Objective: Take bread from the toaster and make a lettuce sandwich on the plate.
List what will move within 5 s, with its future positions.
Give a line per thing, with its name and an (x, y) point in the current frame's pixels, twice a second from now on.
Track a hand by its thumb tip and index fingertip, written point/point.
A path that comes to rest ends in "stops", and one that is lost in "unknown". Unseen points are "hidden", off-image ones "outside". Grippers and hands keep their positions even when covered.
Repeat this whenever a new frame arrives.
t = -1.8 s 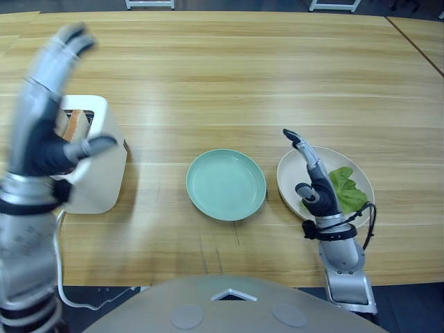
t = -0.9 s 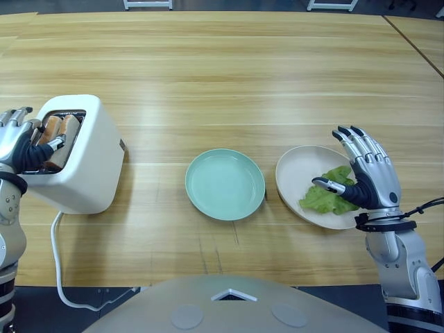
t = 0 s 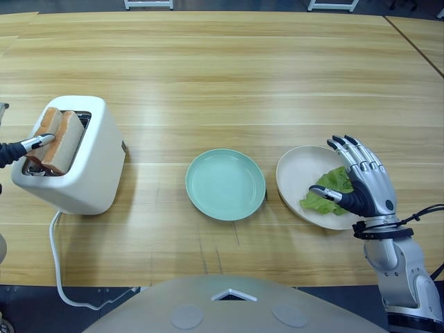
slice of white bread: (46, 140) (54, 144) (52, 144) (50, 140) (46, 128) (49, 85) (171, 132) (240, 182) (240, 200) (233, 205) (234, 205)
slice of white bread: (64, 144) (74, 145) (73, 146) (75, 143) stops
green lettuce leaf: (334, 192) (334, 192) (334, 192) (334, 192) (335, 193) (334, 192) (332, 173) (313, 157) (286, 171) (261, 195) (247, 205)
mint green plate: (225, 185) (225, 185) (225, 185) (225, 185) (225, 185) (225, 185) (225, 185) (233, 190) (235, 200) (232, 207) (233, 207)
left robot hand: (54, 137)/(8, 105) (69, 144)/(55, 126) (64, 148)/(44, 126) (63, 149)/(35, 123) (51, 132)/(32, 116) (45, 87)/(18, 64) (167, 128)/(153, 108) (233, 173)/(226, 157) (230, 193)/(230, 164) (188, 171)/(181, 117) (115, 141)/(88, 87)
right robot hand: (309, 188)/(327, 142) (311, 190)/(328, 146) (310, 190)/(327, 146) (310, 191)/(326, 146) (314, 197)/(331, 154) (328, 207)/(342, 170) (337, 182)/(342, 163) (323, 161)/(324, 149) (299, 173)/(297, 160) (272, 197)/(268, 178) (253, 210)/(245, 176)

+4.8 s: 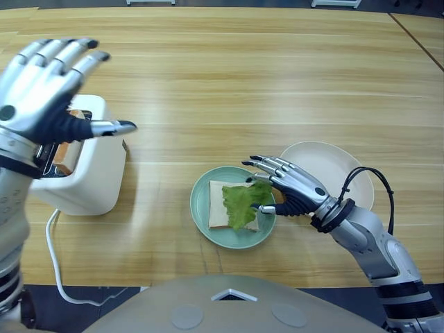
slice of white bread: (234, 205) (234, 205) (234, 205) (233, 205) (235, 205) (235, 205) (235, 206) (235, 206) (233, 205) (227, 193) (227, 188)
slice of white bread: (71, 143) (71, 143) (72, 140) (70, 132) (65, 119) (87, 110) (167, 120) (236, 180) (234, 197) (227, 190) (229, 183)
green lettuce leaf: (246, 203) (248, 209) (248, 209) (244, 210) (236, 206) (233, 202) (235, 198) (235, 198) (234, 197) (228, 185) (227, 180)
mint green plate: (233, 207) (233, 207) (233, 207) (233, 207) (234, 207) (234, 207) (234, 207) (233, 207) (232, 206) (226, 195) (226, 190)
left robot hand: (136, 127)/(109, 56) (84, 162)/(56, 133) (78, 150)/(61, 128) (71, 133)/(58, 116) (64, 110)/(50, 93) (87, 98)/(74, 81) (159, 105)/(151, 87) (231, 157)/(227, 146) (234, 174)/(227, 163) (231, 142)/(222, 91) (185, 208)/(187, 187)
right robot hand: (252, 206)/(247, 180) (255, 217)/(243, 170) (264, 209)/(257, 185) (264, 206)/(259, 192) (254, 192)/(249, 182) (251, 189)/(249, 168) (266, 194)/(265, 132) (273, 242)/(251, 165) (255, 252)/(231, 196) (237, 244)/(217, 199) (265, 237)/(256, 219)

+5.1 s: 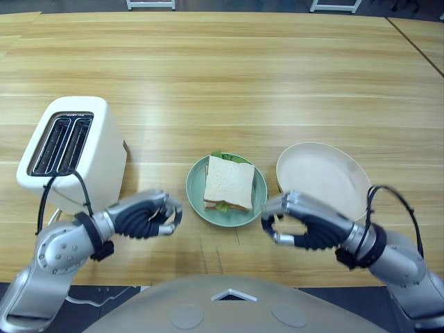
slice of white bread: (228, 188) (223, 169) (217, 131) (215, 116) stops
slice of white bread: (230, 182) (224, 164) (218, 125) (217, 109) stops
green lettuce leaf: (228, 180) (222, 162) (216, 124) (215, 109) stops
mint green plate: (226, 189) (221, 170) (216, 130) (215, 114) stops
left robot hand: (173, 228)/(178, 217) (195, 224)/(197, 215) (212, 180)/(209, 163) (196, 188)/(191, 150) (166, 229)/(172, 163) (151, 220)/(167, 150) (145, 214)/(166, 145) (147, 212)/(168, 144) (150, 212)/(172, 144) stops
right robot hand: (273, 236)/(266, 225) (247, 236)/(242, 226) (220, 184)/(220, 163) (237, 196)/(233, 147) (281, 240)/(265, 165) (286, 236)/(263, 160) (288, 234)/(262, 158) (288, 234)/(261, 159) (287, 235)/(260, 160) (285, 235)/(258, 161) (283, 234)/(255, 161)

